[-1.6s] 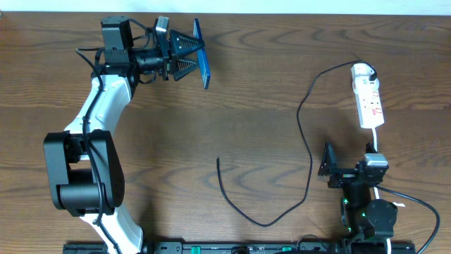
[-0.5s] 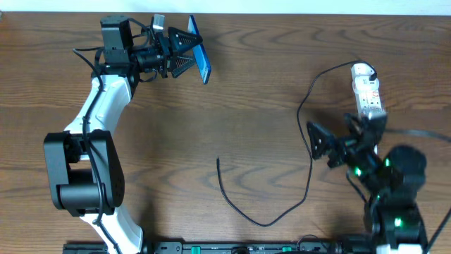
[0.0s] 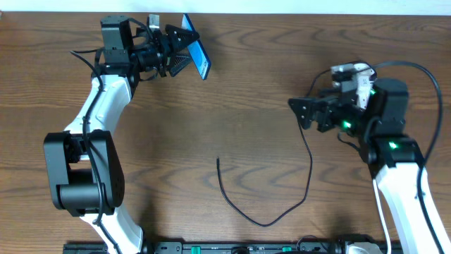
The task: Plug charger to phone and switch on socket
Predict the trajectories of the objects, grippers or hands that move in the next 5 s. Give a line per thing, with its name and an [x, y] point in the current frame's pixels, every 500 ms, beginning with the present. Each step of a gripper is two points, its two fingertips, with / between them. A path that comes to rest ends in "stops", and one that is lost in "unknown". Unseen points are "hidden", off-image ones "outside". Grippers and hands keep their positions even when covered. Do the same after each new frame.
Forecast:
blue Galaxy smartphone: [197, 47] [197, 46] [198, 45] [203, 43] [214, 45] [232, 52] [236, 53] [240, 55] [245, 57] [251, 59] [253, 59]
robot's left gripper: [192, 53]/[197, 36] [188, 52]/[192, 31] [195, 53]/[198, 30] [199, 52]/[202, 29] [212, 54]/[214, 30] [231, 61]/[235, 37] [232, 61]/[237, 38] [237, 63]/[242, 40] [243, 66]/[249, 43] [246, 68]/[252, 45] [248, 69]/[254, 46]
robot's right gripper: [288, 100]/[315, 91] [258, 94]/[285, 79] [255, 93]/[281, 77] [251, 92]/[278, 78] [240, 95]/[268, 80] [239, 91]/[269, 77] [236, 79]/[266, 68] [234, 73]/[264, 63] [235, 72]/[262, 64] [240, 70]/[259, 65] [244, 69]/[256, 66]

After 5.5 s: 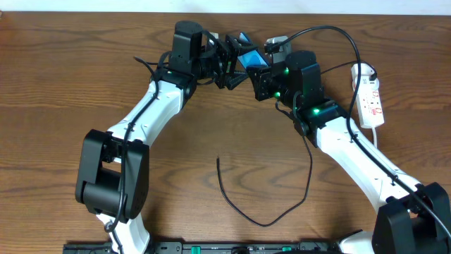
blue Galaxy smartphone: [254, 60] [255, 60] [253, 60] [253, 61] [261, 58] [266, 51] [261, 49] [250, 51] [236, 49] [233, 48] [230, 50]
robot's left gripper: [250, 70]/[257, 47] [250, 69]/[257, 46] [250, 69]/[256, 46] [250, 71]/[258, 43] [250, 73]/[258, 44] [227, 63]/[232, 33] [210, 58]/[211, 28] [209, 43]/[210, 15] [214, 43]/[215, 15] [225, 45]/[228, 17] [226, 44]/[229, 19]
robot's right gripper: [248, 68]/[254, 66] [251, 67]/[254, 66] [254, 66]/[254, 65] [253, 67]/[254, 67] [262, 63]/[262, 63] [273, 58]/[273, 58] [261, 52]/[261, 52] [252, 57]/[252, 57] [241, 50]/[241, 51] [234, 54]/[234, 54] [231, 54]/[231, 54]

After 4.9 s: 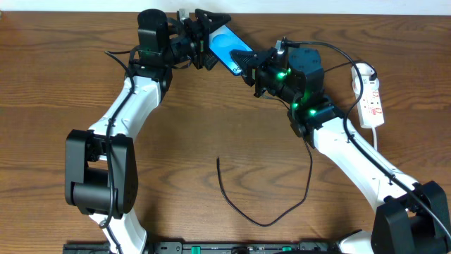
blue Galaxy smartphone: [230, 50] [230, 50] [230, 50] [230, 50] [215, 48] [190, 45] [170, 50] [160, 60] [154, 66] stops
robot's left gripper: [226, 45]/[229, 18] [227, 39]/[228, 25] [228, 32]/[228, 30] [227, 32]/[227, 31] [227, 32]/[227, 31] [193, 25]/[193, 24] [159, 32]/[159, 31] [158, 39]/[157, 38] stops
robot's right gripper: [231, 54]/[231, 54] [231, 54]/[231, 54] [231, 54]/[231, 54] [230, 54]/[230, 55] [229, 39]/[230, 69] [228, 40]/[231, 69] [228, 51]/[241, 71] [221, 102]/[247, 109] [211, 149]/[243, 143] [209, 163]/[241, 153] [210, 164]/[243, 158]

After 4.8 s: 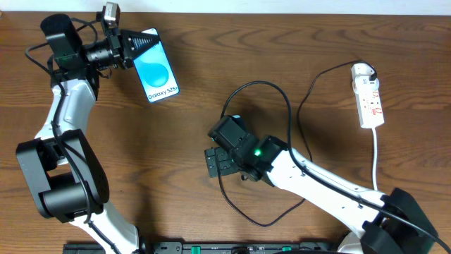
robot's left gripper: [158, 39]/[157, 39] [157, 39]/[157, 38] [157, 38]/[157, 37] [156, 37]/[156, 37] [147, 36]/[147, 35] stops
robot's right gripper: [209, 161]/[242, 153] [210, 167]/[243, 163] [210, 172]/[243, 168] [208, 167]/[242, 164] [200, 165]/[232, 165] [204, 168]/[233, 167] [211, 166]/[228, 166] [212, 168]/[227, 168] [217, 168]/[220, 168] [219, 168]/[219, 168] [221, 166]/[221, 166]

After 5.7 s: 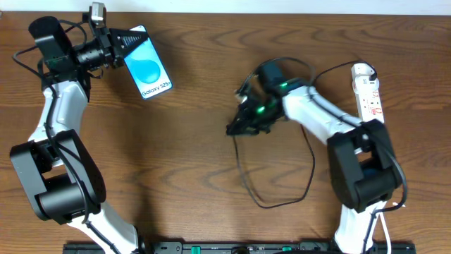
blue Galaxy smartphone: [146, 62] [149, 62] [155, 56] [167, 44] [181, 40] [186, 34] [187, 29] [190, 31] stops
black charger cable: [312, 172] [311, 172] [311, 170] [307, 167] [301, 164] [294, 162] [293, 162] [290, 162] stops
robot's left gripper: [146, 36]/[146, 35] [145, 36]/[145, 35] [155, 28]/[155, 28] [166, 14]/[165, 14] [181, 11]/[181, 10] [182, 2]/[182, 1] outside outside [187, 1]/[187, 1] stops
robot's right gripper: [229, 132]/[229, 132] [235, 114]/[235, 114] [230, 108]/[230, 108] [229, 101]/[229, 101] [221, 92]/[221, 92] [217, 84]/[217, 84] [216, 83]/[216, 83] [214, 82]/[214, 82] stops

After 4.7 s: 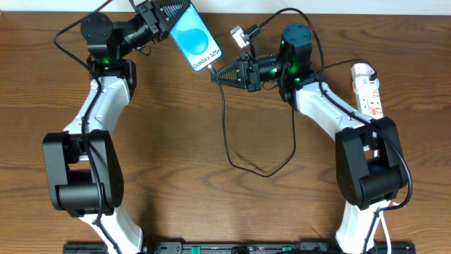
robot's left gripper: [187, 2]/[187, 1] [188, 2]/[188, 1] [188, 2]/[188, 1] [187, 1]/[188, 1] [188, 1]/[188, 1] [188, 1]/[188, 0] [188, 1]/[188, 0] [189, 1]/[189, 1] [189, 1]/[189, 0] [189, 1]/[189, 0] [197, 6]/[197, 6]
robot's right gripper: [213, 79]/[213, 79] [213, 79]/[213, 79] [214, 78]/[214, 78] [213, 77]/[213, 77] [214, 77]/[214, 77] [214, 77]/[214, 77] [214, 77]/[214, 77] [214, 77]/[214, 77] [214, 77]/[214, 77] [213, 76]/[213, 76] [214, 69]/[214, 69]

